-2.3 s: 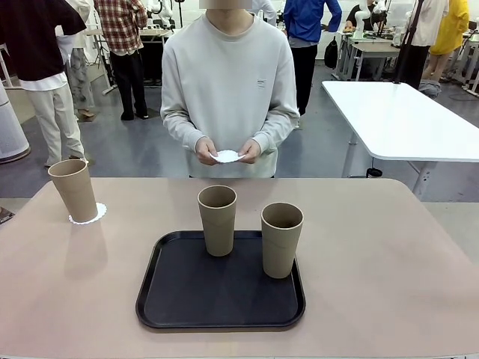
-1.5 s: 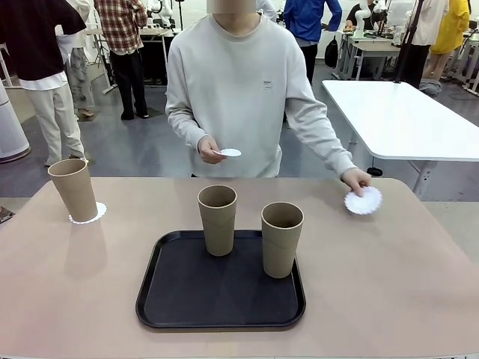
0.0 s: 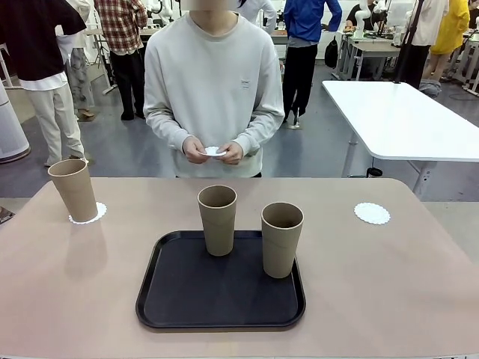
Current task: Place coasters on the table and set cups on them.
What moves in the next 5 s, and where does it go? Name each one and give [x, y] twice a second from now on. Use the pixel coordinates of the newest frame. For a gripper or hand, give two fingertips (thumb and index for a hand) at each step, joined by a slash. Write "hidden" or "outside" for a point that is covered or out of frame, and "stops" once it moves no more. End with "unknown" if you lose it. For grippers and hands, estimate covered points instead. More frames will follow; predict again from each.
white paper coaster: [213, 152] [210, 155] [209, 155] [219, 154] [225, 155] stops
hand on the left: [206, 153]/[210, 157] [203, 156]/[206, 160] [202, 156]/[205, 161] [212, 156]/[215, 159] [218, 156]/[221, 161] stops
hand on the right: [217, 152]/[216, 157] [214, 156]/[213, 160] [213, 156]/[213, 161] [222, 155]/[224, 160] [229, 156]/[229, 161] stops
robot's right gripper: outside [444, 162]/[422, 147] [376, 163]/[360, 166] [374, 178]/[359, 180] [370, 182]/[373, 204] [350, 183]/[359, 213] [337, 195]/[345, 222] [333, 195]/[340, 221] [324, 206]/[329, 231] [311, 218]/[318, 243] [305, 222]/[313, 247]

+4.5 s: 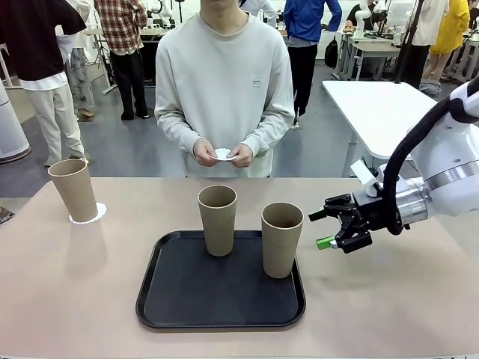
robot's right gripper: [311, 218]/[318, 243] [305, 222]/[313, 247] [305, 223]/[313, 249] [303, 227]/[314, 254] [299, 227]/[310, 253] [289, 225]/[302, 252] [282, 229]/[295, 255] [275, 230]/[287, 256] [268, 231]/[281, 257] [265, 235]/[279, 260] [259, 244]/[269, 260]

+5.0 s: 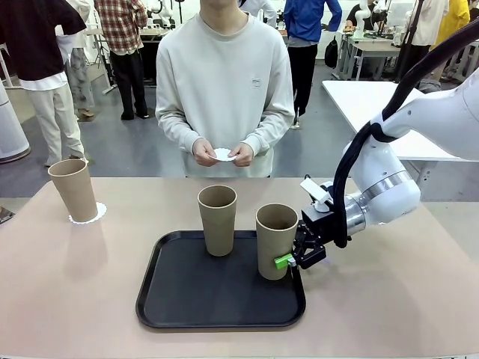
tall brown cup: [275, 240] [280, 233] [296, 185] [306, 157] [332, 153] [414, 125] [431, 120] [436, 121] [426, 151] [418, 165] [394, 173]
robot's right gripper: [259, 244]/[269, 260] [264, 234]/[276, 255] [278, 182]/[286, 202] [294, 161]/[296, 174] [319, 157]/[318, 171] [410, 126]/[408, 132] [414, 125]/[417, 129] [420, 126]/[421, 130] [409, 153]/[416, 163] [402, 167]/[408, 178] [381, 173]/[387, 185]

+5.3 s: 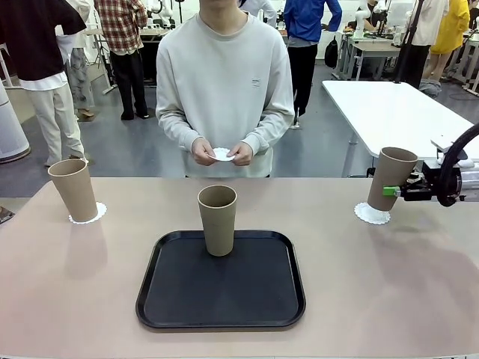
tall brown cup: [391, 178] [390, 180] [387, 183] [384, 186] [382, 188] stops
robot's right gripper: [377, 178]/[383, 190] [377, 181]/[383, 193] [373, 184]/[379, 196] [369, 187]/[375, 200] [369, 188]/[375, 201] [369, 191]/[375, 204] [370, 191]/[378, 207] [372, 194]/[380, 209] [378, 192]/[386, 208] [384, 194]/[392, 209] [409, 188]/[411, 201]

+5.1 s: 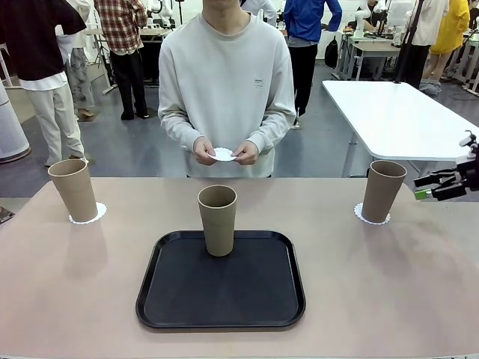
white paper coaster: [223, 155] [223, 154] [224, 154] [224, 154] [224, 154] [223, 154] [223, 154] [223, 154] [223, 154] [225, 154] [229, 168]
hand on the left: [215, 155]/[218, 160] [215, 155]/[219, 159] [216, 155]/[219, 159] [216, 154]/[219, 159] [216, 154]/[219, 159] [216, 154]/[219, 159] [216, 154]/[219, 159] [216, 154]/[219, 159] [216, 154]/[219, 159] [220, 148]/[224, 155] [236, 138]/[240, 147]
hand on the right: [233, 155]/[233, 160] [233, 155]/[233, 159] [233, 155]/[234, 159] [233, 155]/[234, 159] [233, 155]/[234, 159] [233, 154]/[234, 159] [233, 154]/[234, 159] [233, 154]/[234, 159] [233, 153]/[234, 159] [235, 155]/[235, 160] [241, 170]/[241, 174]
robot's right gripper: [416, 185]/[416, 196] [417, 163]/[406, 168] [414, 147]/[395, 156] [412, 161]/[390, 173] [413, 159]/[390, 170] [412, 159]/[390, 171] [417, 160]/[394, 166] [477, 163]/[467, 139] outside outside outside

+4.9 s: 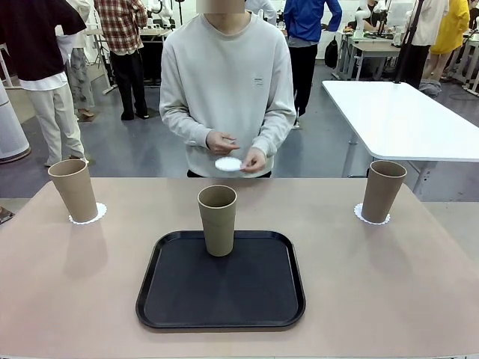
white paper coaster: [230, 164] [226, 186] [223, 203] stops
hand on the left: [236, 138]/[239, 147] [237, 136]/[241, 145] [236, 136]/[240, 144] [227, 144]/[227, 152] [223, 149]/[224, 156] [224, 151]/[226, 159] [227, 154]/[229, 161] [232, 156]/[233, 162] stops
hand on the right: [242, 167]/[241, 171] [238, 184]/[239, 188] [231, 191]/[233, 197] [213, 161]/[209, 171] [208, 148]/[201, 161] [211, 148]/[203, 163] [215, 148]/[207, 165] [221, 150]/[213, 166] [219, 150]/[212, 167] stops
robot's right gripper: outside outside outside outside outside [471, 178]/outside [373, 138]/[372, 142] [321, 175]/[315, 187] [320, 183]/[314, 197] [310, 176]/[307, 194] [286, 183]/[290, 204]

